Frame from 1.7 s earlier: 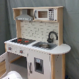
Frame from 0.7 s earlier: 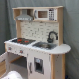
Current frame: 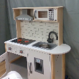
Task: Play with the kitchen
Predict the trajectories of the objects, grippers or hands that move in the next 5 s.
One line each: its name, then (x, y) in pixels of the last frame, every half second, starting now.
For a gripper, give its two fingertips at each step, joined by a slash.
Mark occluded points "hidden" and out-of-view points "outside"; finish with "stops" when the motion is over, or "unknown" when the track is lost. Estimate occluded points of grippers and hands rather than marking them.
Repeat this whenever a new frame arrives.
white oven door with window: (2, 67) (2, 68) (2, 68) (4, 68) (6, 68) (9, 68) (12, 68) (14, 67) (16, 66) (17, 66) (17, 65)
white robot gripper: outside outside outside outside (3, 65)/(4, 74) (9, 65)/(10, 74) (13, 64)/(14, 73) (16, 63)/(17, 71) (20, 61)/(21, 70) (17, 60)/(19, 69) (13, 60)/(15, 69)

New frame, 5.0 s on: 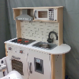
white robot gripper: (13, 60)/(15, 69) (8, 57)/(11, 65) (6, 54)/(9, 63) (5, 52)/(9, 60) (5, 50)/(9, 57) (5, 49)/(9, 56) (6, 49)/(9, 56) (7, 49)/(10, 56) (8, 48)/(11, 54) (9, 47)/(11, 53) (9, 46)/(11, 51)

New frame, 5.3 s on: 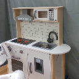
white robot gripper: (9, 47)/(11, 50) (9, 47)/(11, 50) (9, 47)/(11, 50) (8, 47)/(11, 49) (8, 48)/(11, 49) (8, 48)/(11, 49) (8, 48)/(11, 49) (7, 48)/(11, 48) (5, 48)/(10, 48) (2, 49)/(8, 51) (0, 50)/(5, 53)

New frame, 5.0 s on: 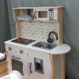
white robot gripper: (0, 50)/(5, 53) (0, 52)/(5, 55) (0, 54)/(5, 57) (1, 54)/(6, 59) (3, 55)/(8, 60) (5, 55)/(11, 62) (9, 55)/(14, 62) (12, 54)/(17, 62) (14, 54)/(18, 62) (14, 53)/(19, 60) (15, 51)/(20, 59)

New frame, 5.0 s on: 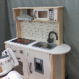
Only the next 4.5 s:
white robot gripper: (15, 51)/(20, 59) (18, 51)/(22, 58) (20, 50)/(24, 58) (20, 49)/(23, 56) (20, 49)/(23, 55) (20, 49)/(23, 54) (20, 50)/(23, 53) (20, 50)/(23, 53) (20, 50)/(23, 52) (20, 51)/(23, 52)

